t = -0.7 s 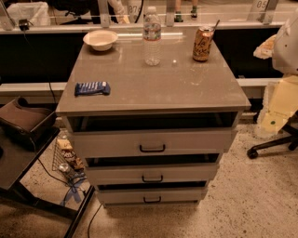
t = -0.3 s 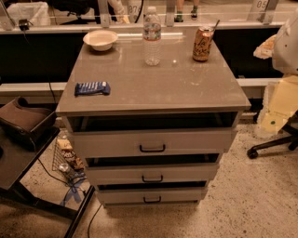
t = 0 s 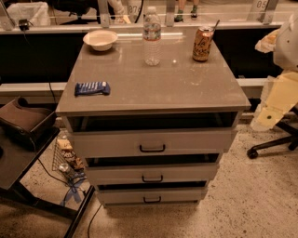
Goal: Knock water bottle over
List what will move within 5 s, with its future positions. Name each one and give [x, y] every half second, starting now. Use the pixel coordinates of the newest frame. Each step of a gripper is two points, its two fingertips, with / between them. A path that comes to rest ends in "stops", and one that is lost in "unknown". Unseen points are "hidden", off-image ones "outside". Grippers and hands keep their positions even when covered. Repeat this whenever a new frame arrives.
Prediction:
robot gripper with yellow fingers: [258, 128]/[256, 119] [245, 112]/[246, 104] [234, 99]/[237, 92] [224, 87]/[228, 81] [215, 76]/[219, 70] [190, 57]/[195, 53] [167, 42]/[173, 38] [146, 34]/[153, 30] [133, 33]/[141, 30] [125, 33]/[134, 29] [129, 30]/[136, 26]

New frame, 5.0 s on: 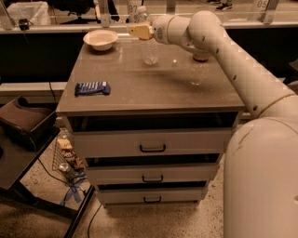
clear plastic water bottle: [147, 37] [144, 37] [146, 28] [149, 12] [153, 12] [157, 24] [159, 43] [151, 52] [142, 57] [137, 60] [137, 61]
robot gripper with yellow fingers: [129, 30]/[136, 26] [130, 30]/[135, 25] [132, 19]/[137, 16] [135, 5]/[140, 4] [137, 7]/[141, 3] [138, 22]/[142, 15] [142, 47]/[145, 37] [134, 57]/[137, 47] [126, 63]/[129, 52] [120, 66]/[124, 54] [119, 70]/[123, 54]

